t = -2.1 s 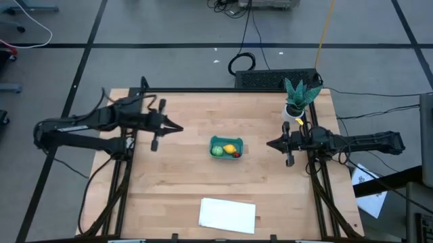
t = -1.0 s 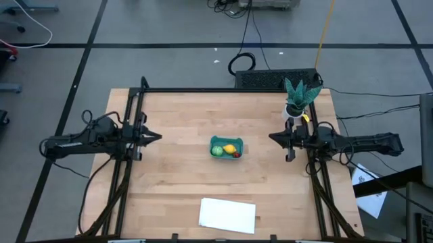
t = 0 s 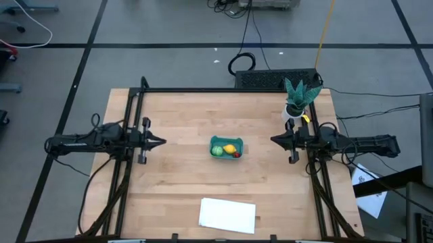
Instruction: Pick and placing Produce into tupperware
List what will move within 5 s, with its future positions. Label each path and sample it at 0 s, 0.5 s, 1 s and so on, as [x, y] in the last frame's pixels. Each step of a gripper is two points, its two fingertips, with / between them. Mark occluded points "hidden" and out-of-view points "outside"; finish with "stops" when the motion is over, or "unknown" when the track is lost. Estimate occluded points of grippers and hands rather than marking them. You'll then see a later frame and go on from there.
robot's left gripper: [167, 141]/[167, 142] [166, 147]/[166, 148] [168, 146]/[168, 148] [170, 146]/[169, 147] [170, 146]/[170, 147] [170, 146]/[170, 147] [171, 147]/[171, 148] [171, 146]/[171, 147] [171, 149]/[170, 150] [170, 136]/[170, 137] [185, 134]/[185, 135]

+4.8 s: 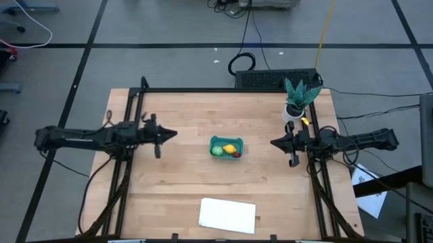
robot's left gripper: [177, 132]/[178, 133] [193, 136]/[193, 137] [200, 142]/[200, 143] [204, 144]/[204, 145] [205, 144]/[205, 145] [204, 144]/[205, 145] [204, 143]/[204, 144] [206, 144]/[206, 144] [211, 147]/[211, 148] stops
robot's right gripper: [270, 143]/[270, 143] [269, 144]/[269, 144] [269, 142]/[269, 142] [268, 138]/[268, 138] [259, 133]/[259, 133] [250, 139]/[250, 139] [247, 144]/[247, 144] [244, 145]/[244, 145] stops

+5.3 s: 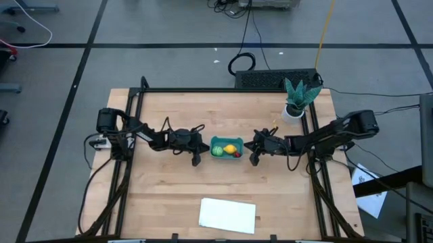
robot's left gripper: [212, 148]/[212, 149] [212, 149]/[212, 149] [212, 150]/[212, 150] [212, 149]/[212, 150] [212, 149]/[212, 150] [212, 149]/[212, 150] [211, 149]/[211, 150] [205, 147]/[205, 148] [197, 145]/[198, 146] [179, 139]/[179, 140] [174, 141]/[174, 142]
robot's right gripper: [242, 144]/[242, 144] [241, 144]/[241, 144] [241, 144]/[241, 144] [240, 145]/[240, 145] [241, 146]/[241, 146] [241, 146]/[241, 146] [242, 146]/[242, 146] [247, 145]/[247, 145] [253, 149]/[253, 149] [259, 148]/[259, 148] [260, 148]/[260, 148]

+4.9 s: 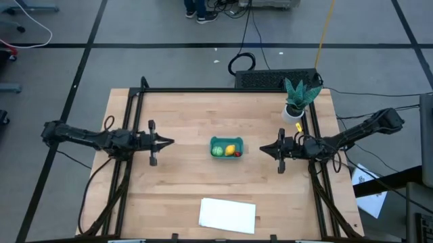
robot's left gripper: [175, 141]/[175, 142] [171, 139]/[171, 141] [169, 139]/[169, 140] [169, 139]/[169, 140] [169, 143]/[169, 144] [169, 144]/[169, 145] [171, 147]/[171, 148] [170, 149]/[170, 150] [172, 146]/[172, 147] stops
robot's right gripper: [260, 147]/[260, 147] [261, 149]/[261, 149] [267, 141]/[267, 141] [272, 137]/[272, 137] [274, 138]/[274, 138] [275, 141]/[275, 141] stops

